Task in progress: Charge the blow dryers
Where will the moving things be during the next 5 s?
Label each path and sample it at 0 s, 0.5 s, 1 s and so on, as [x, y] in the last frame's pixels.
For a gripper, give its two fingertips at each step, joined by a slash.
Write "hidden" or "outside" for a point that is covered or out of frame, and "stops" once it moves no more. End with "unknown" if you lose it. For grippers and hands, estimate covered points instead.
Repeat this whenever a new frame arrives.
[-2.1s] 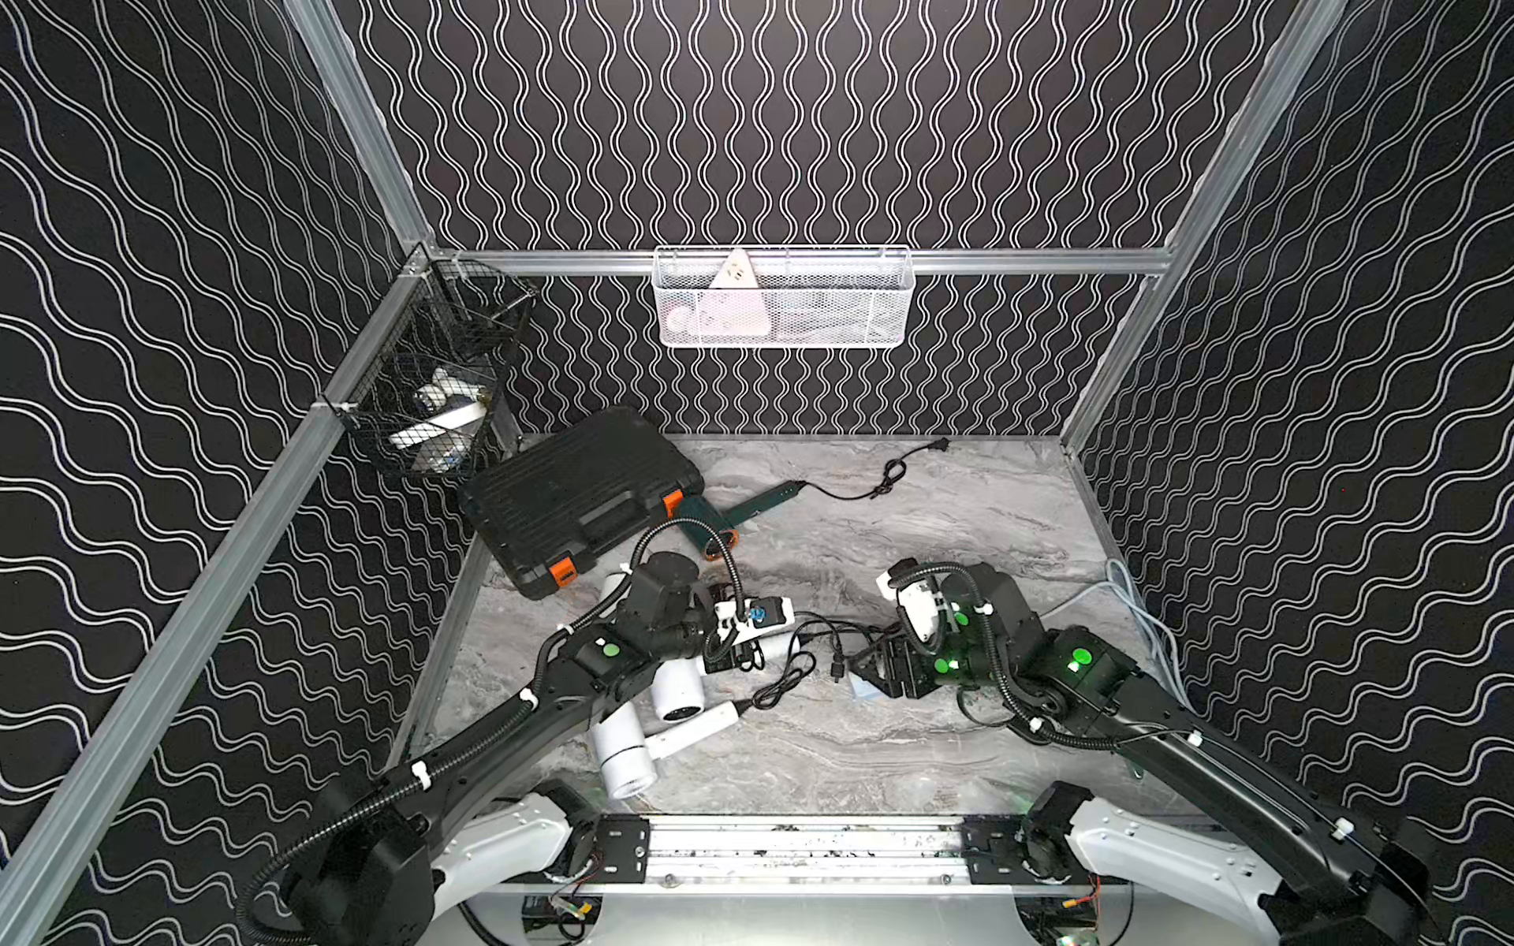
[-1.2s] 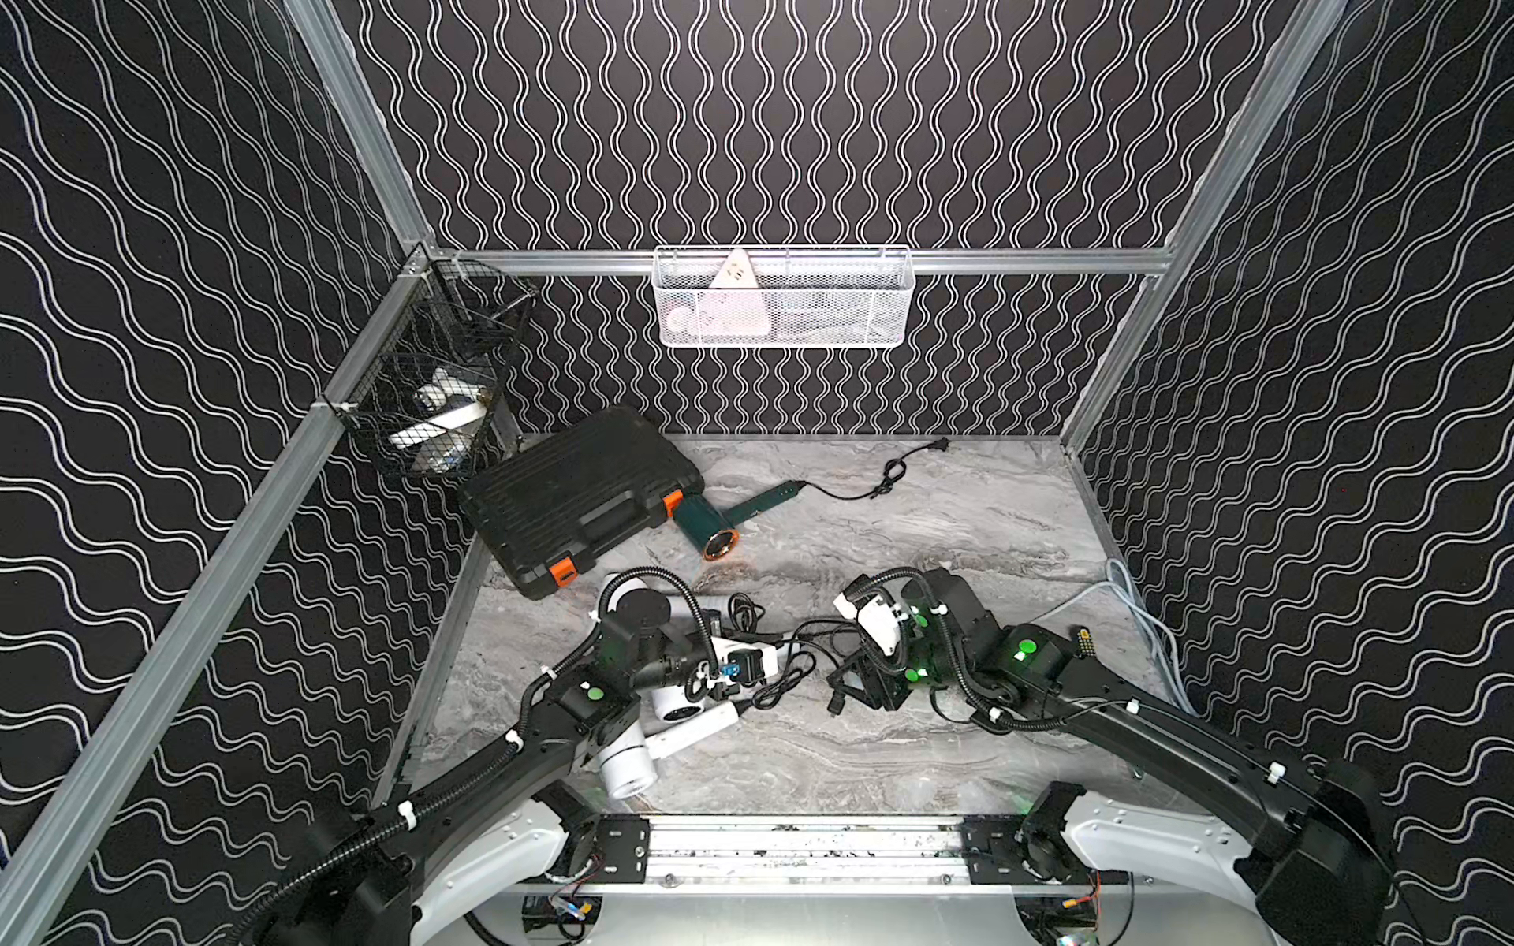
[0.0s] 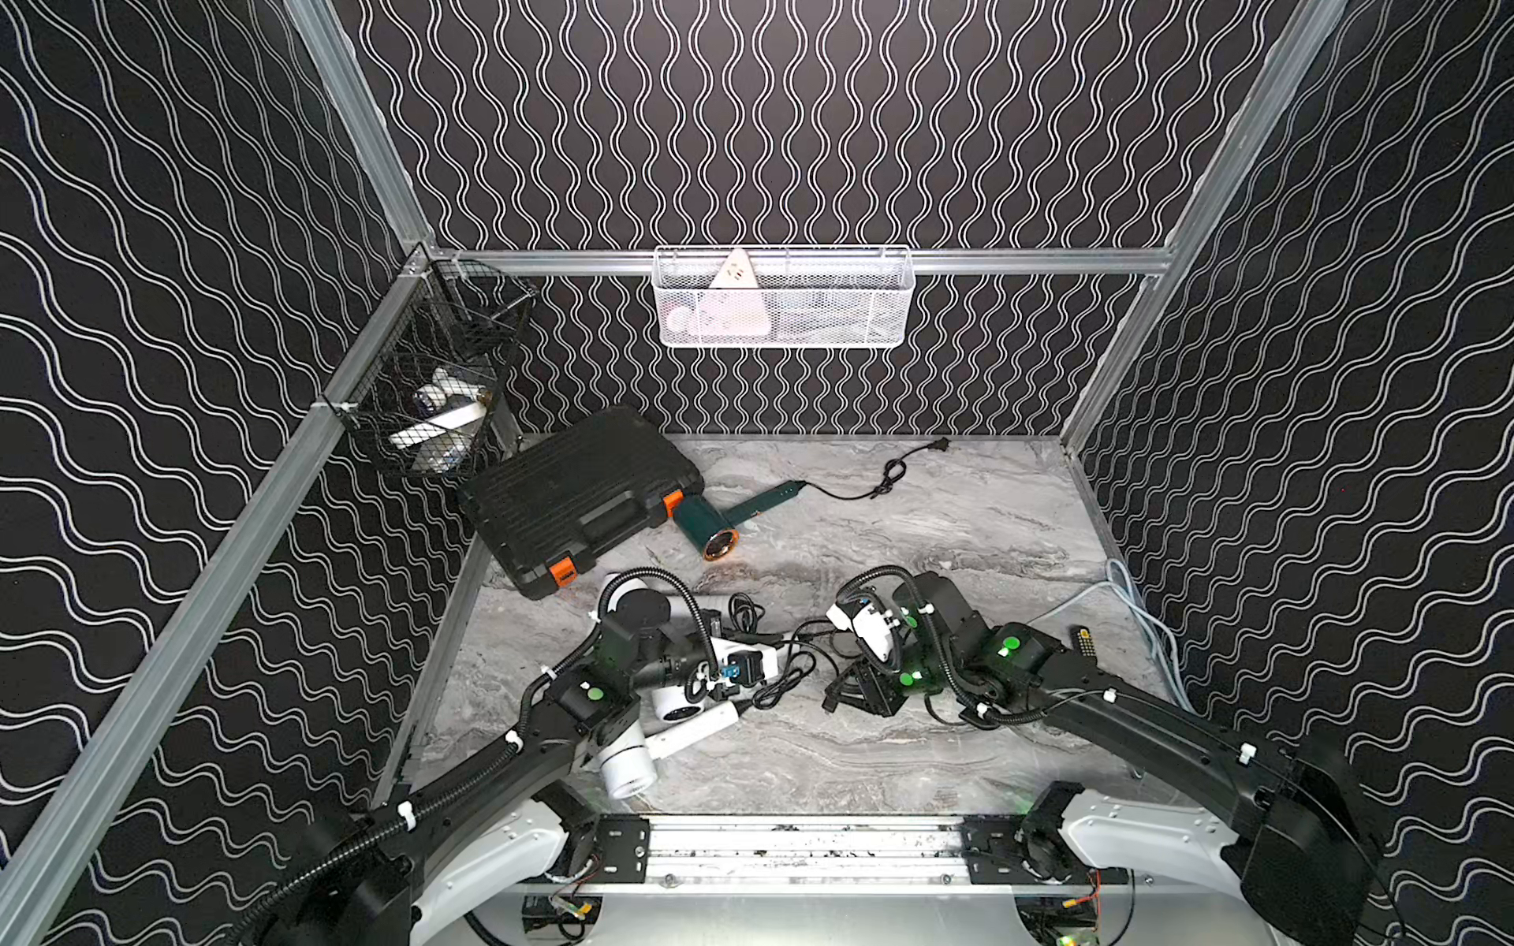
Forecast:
black plug of white dryer: [830, 700] [830, 698] [859, 598] [912, 578] [939, 597] [944, 628] [934, 650] [925, 650] stops
robot's left gripper: [781, 639]/[781, 643] [782, 635]/[782, 639] [756, 555]/[769, 577] stops
robot's right gripper: [827, 693]/[835, 686] [828, 688]/[832, 683] [852, 593]/[859, 592] [908, 584]/[916, 586] [946, 591]/[955, 592] [953, 628]/[962, 630] [929, 648]/[937, 651] stops

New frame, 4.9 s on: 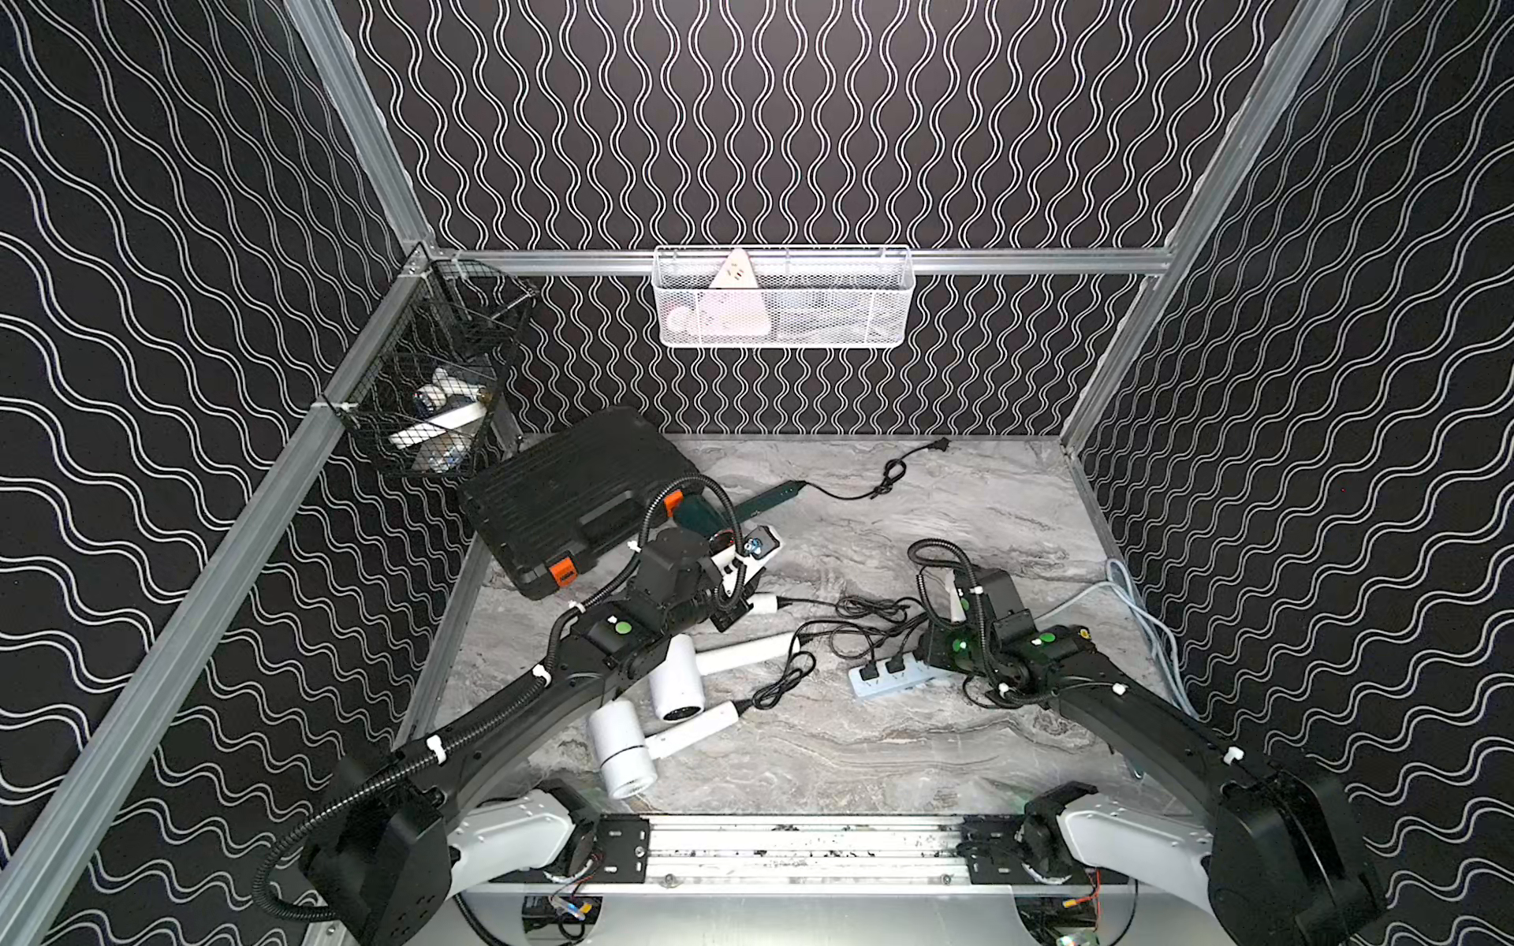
robot's left gripper: [754, 557]/[764, 571] [754, 556]/[764, 570] [754, 556]/[763, 569] [754, 556]/[763, 569] [754, 556]/[763, 569] [753, 555]/[763, 569] [752, 556]/[763, 569] [751, 554]/[765, 573] [810, 528]/[826, 547] [792, 515]/[811, 528] [783, 511]/[802, 523]
robot's right gripper: [921, 643]/[928, 644] [914, 651]/[922, 652] [917, 651]/[924, 654] [908, 649]/[915, 652] [901, 647]/[908, 650] [895, 645]/[902, 649] [896, 654]/[902, 657] [913, 643]/[942, 652] [955, 600]/[987, 614] [902, 500]/[937, 522] [886, 465]/[930, 485]

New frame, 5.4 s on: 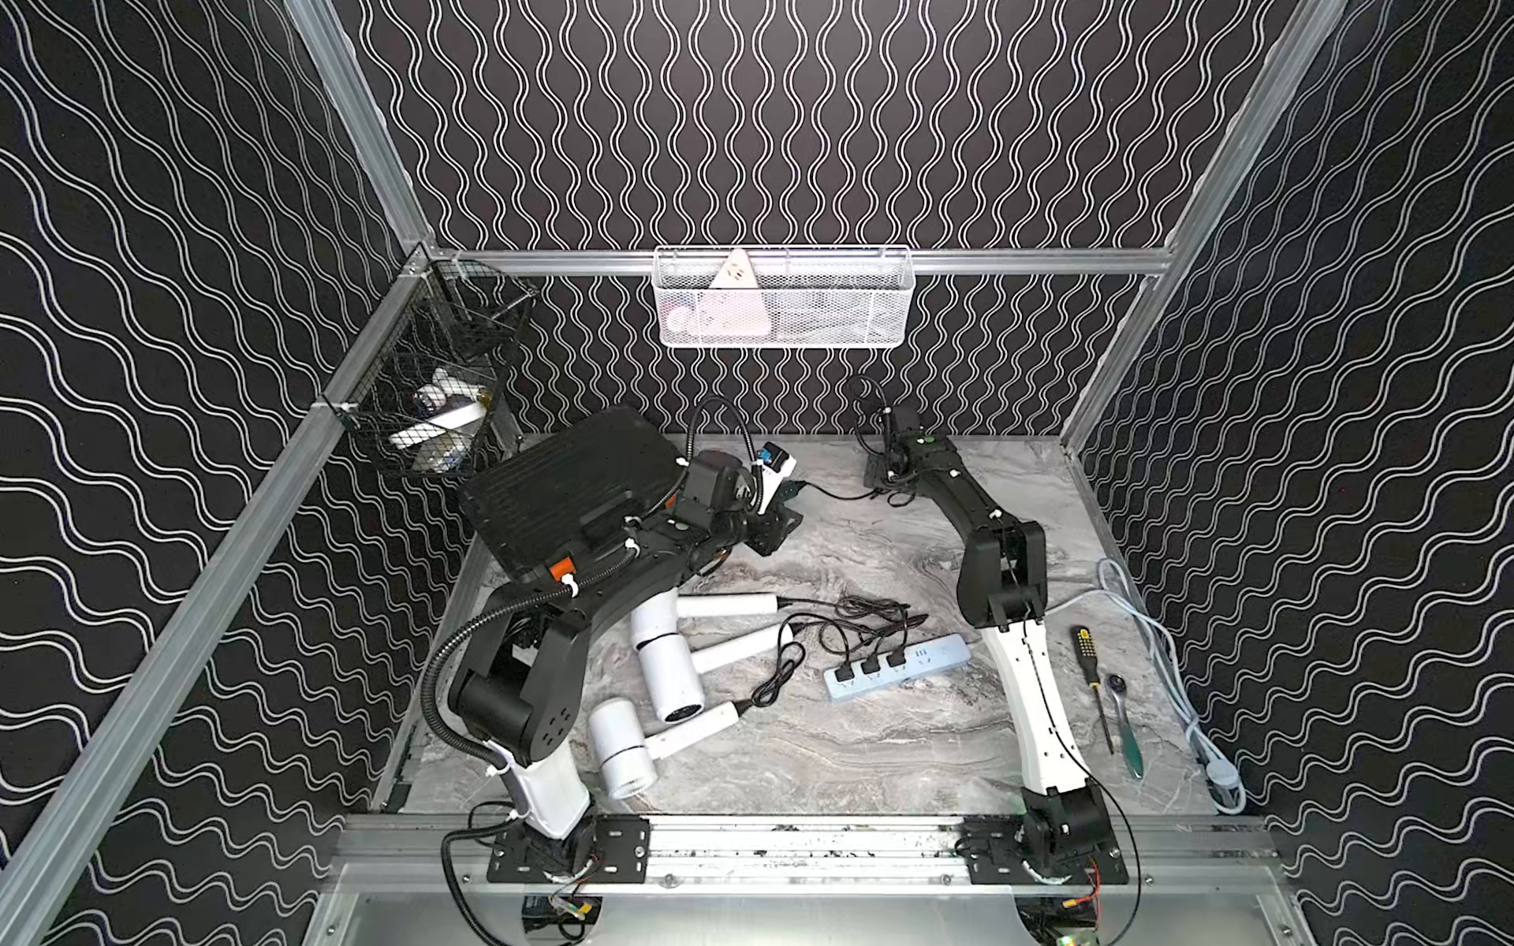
black plug of green dryer: [937, 445] [930, 473] [968, 568] [968, 568] [968, 568] [968, 568] [950, 558] [918, 537] [884, 562] [885, 596] [859, 608]
robot's left gripper: [782, 506]/[800, 518] [777, 499]/[795, 511] [774, 505]/[792, 518] [881, 521]/[892, 541] [890, 535]/[903, 565] [880, 537]/[892, 560] [871, 543]/[873, 546] [849, 486]/[852, 491] [818, 530]/[820, 535] [824, 557]/[825, 563] [798, 573]/[798, 579]
robot's right gripper: [878, 477]/[924, 484] [849, 522]/[893, 519] [844, 523]/[893, 530] [928, 496]/[979, 518] [942, 523]/[997, 548] [933, 526]/[984, 550] [934, 529]/[985, 552] [938, 547]/[989, 576] [884, 604]/[935, 608] [857, 613]/[897, 600] [856, 640]/[881, 623]

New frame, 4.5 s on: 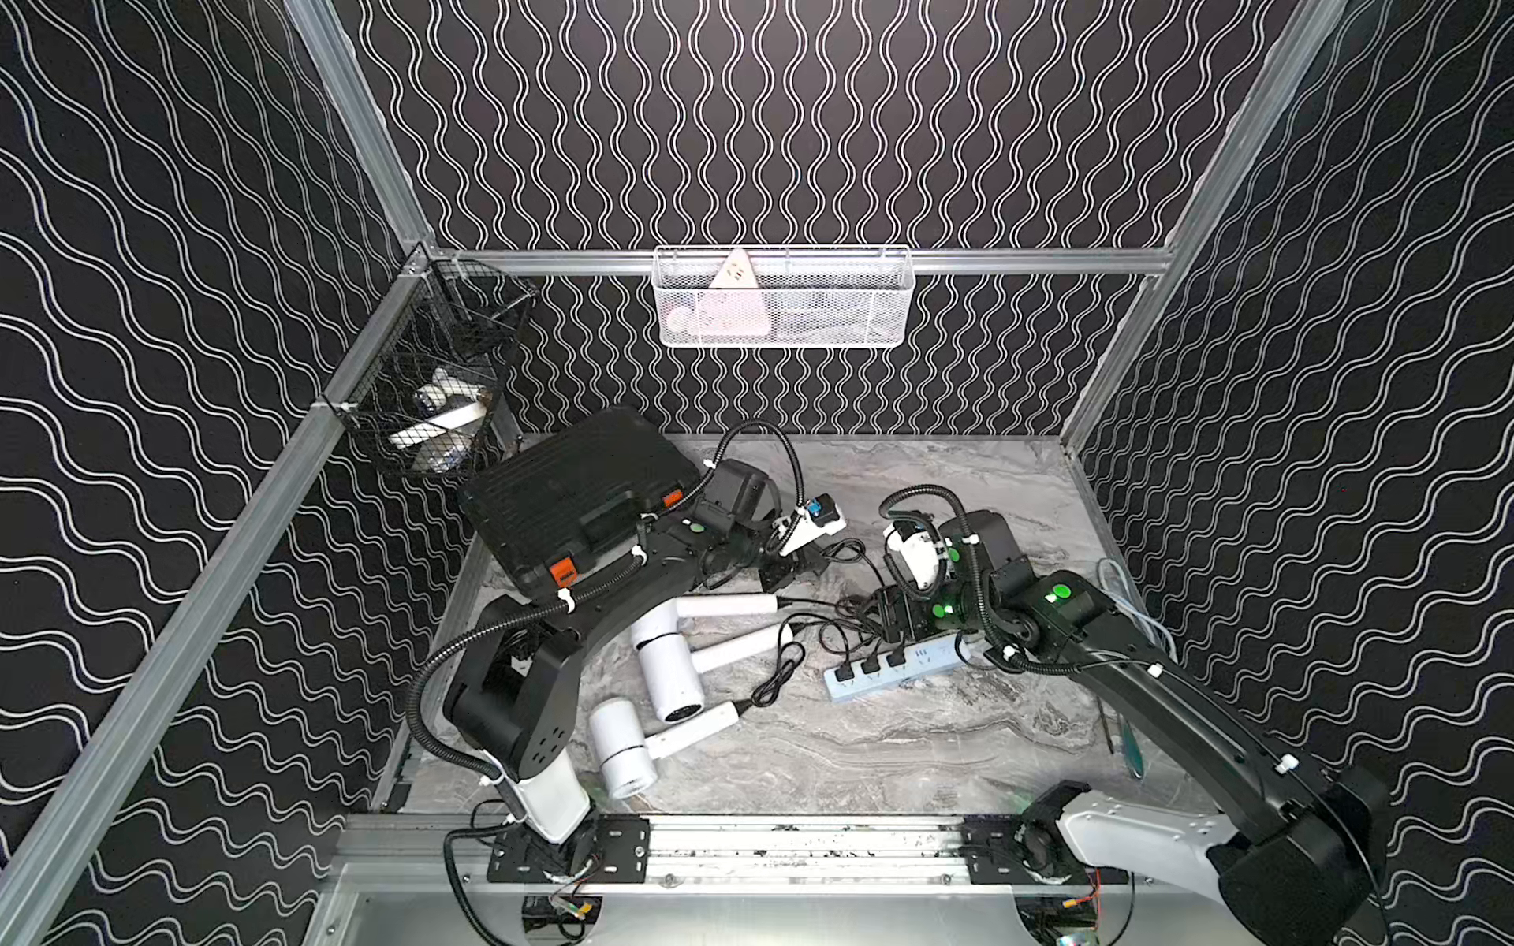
black plug of green dryer: [885, 596] [859, 608] [853, 606] [852, 617] hidden hidden hidden hidden hidden [865, 549] [865, 515]
robot's left gripper: [824, 557]/[825, 563] [798, 573]/[798, 579] [798, 563]/[798, 570] [796, 587]/[795, 593] [799, 595]/[797, 602] [799, 597]/[797, 604] [801, 598]/[799, 604] [801, 598]/[799, 604] [802, 575]/[801, 581] [818, 512]/[819, 517] [787, 499]/[799, 522]
robot's right gripper: [857, 613]/[897, 600] [856, 640]/[881, 623] [843, 653]/[863, 623] [837, 654]/[849, 619] [833, 660]/[838, 640] [823, 678]/[829, 656] [821, 671]/[826, 653] [819, 674]/[821, 665] [818, 640]/[821, 636] [864, 532]/[869, 530] [863, 502]/[867, 502]

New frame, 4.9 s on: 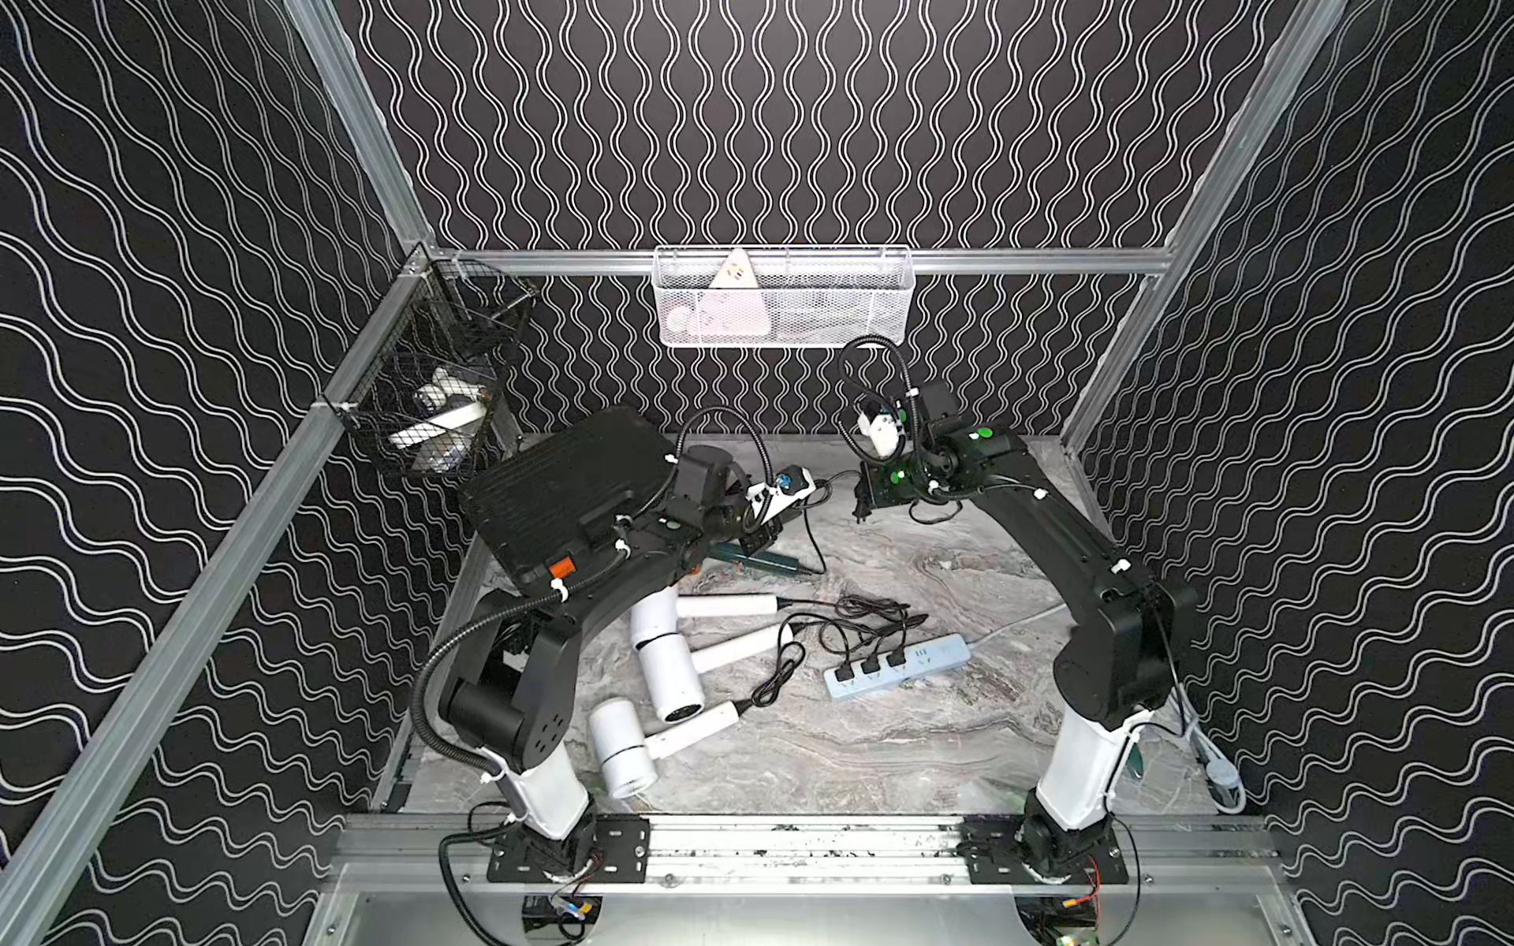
black plug of green dryer: [861, 508] [889, 558] [940, 592] [938, 627] [931, 639] [930, 640] [930, 641] [928, 641] stops
robot's left gripper: [794, 504]/[799, 514] [769, 491]/[805, 531] [751, 487]/[797, 511] stops
robot's right gripper: [860, 491]/[864, 491] [890, 544]/[895, 544] [953, 573]/[958, 574] [941, 614]/[945, 615] [930, 621]/[934, 622] [931, 630]/[936, 631] [931, 625]/[935, 626] [929, 624]/[933, 626] [919, 628]/[923, 629] [914, 636]/[919, 637] [919, 639]/[924, 641]

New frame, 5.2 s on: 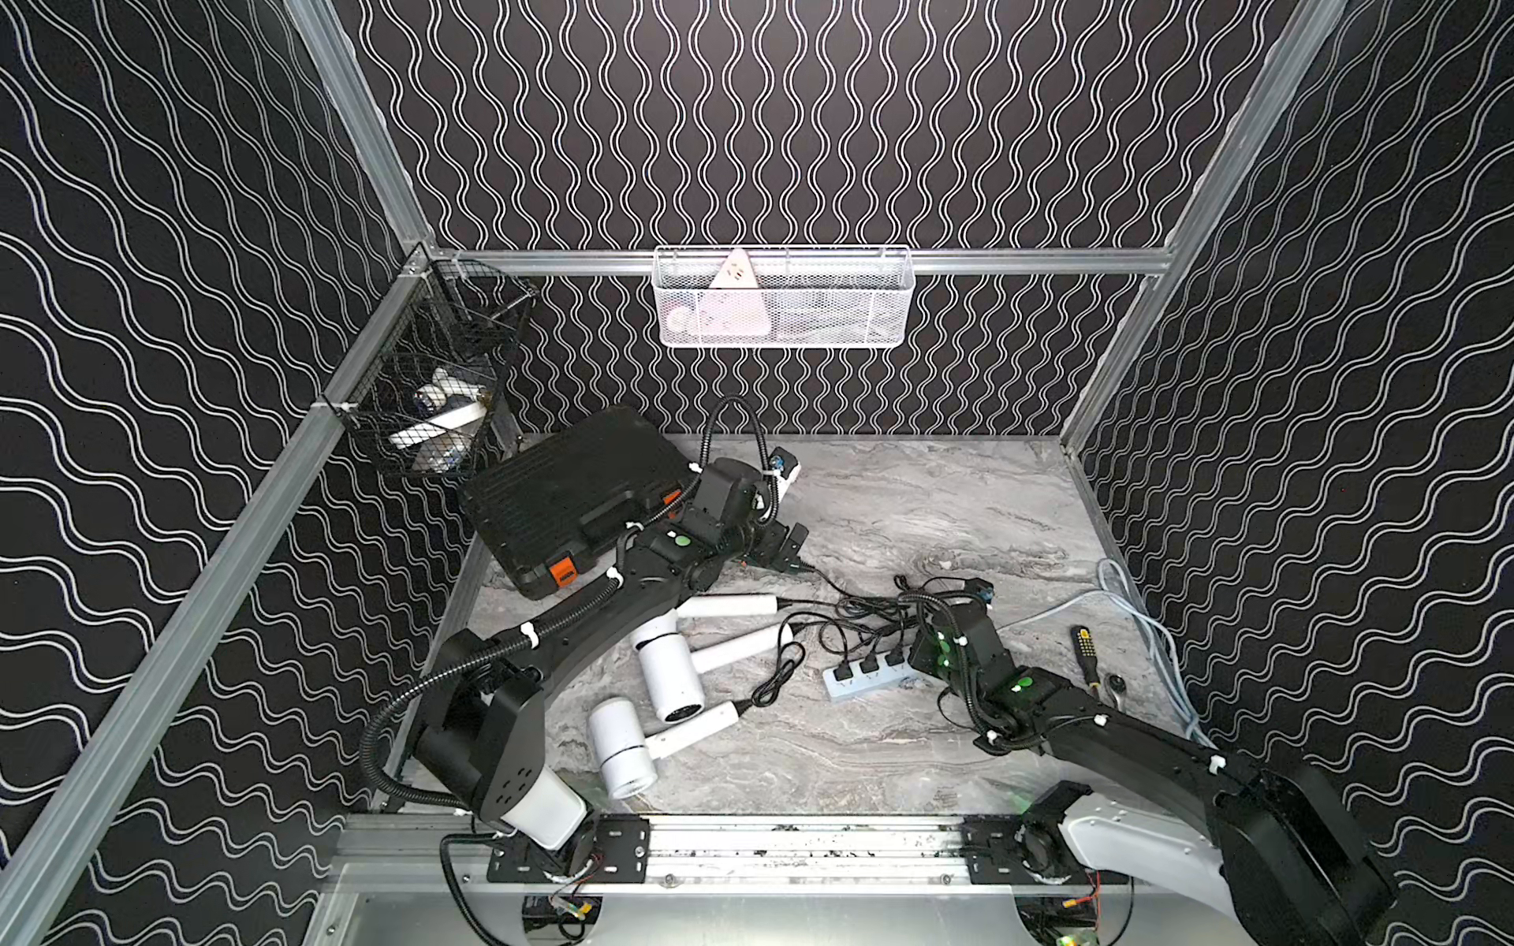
light blue power strip: [894, 667] [885, 667] [866, 665] [866, 672] [868, 676] [864, 680] [872, 690] [876, 696] stops
black plug of white dryer: [894, 657] [885, 657] [861, 653] [863, 662] [866, 667] [862, 668] [870, 683] [873, 687] stops
black plug of green dryer: [920, 650] [911, 650] [889, 648] [892, 655] [894, 660] [890, 663] [898, 675] stops
robot's left gripper: [754, 496]/[804, 530] [754, 496]/[804, 530] [753, 497]/[803, 532] [760, 505]/[807, 538] [760, 565]/[807, 585] [756, 595]/[801, 609] [769, 635]/[814, 652] [763, 631]/[811, 651] [676, 575]/[730, 573] [605, 566]/[666, 558] [598, 563]/[658, 566]
robot's right gripper: [919, 640]/[924, 642] [910, 642]/[914, 644] [890, 639]/[894, 641] [895, 650]/[900, 652] [895, 652]/[900, 654] [892, 653]/[896, 655] [907, 674]/[918, 679] [936, 620]/[983, 640] [981, 597]/[1050, 609] [975, 585]/[1036, 596] [993, 549]/[1049, 567]

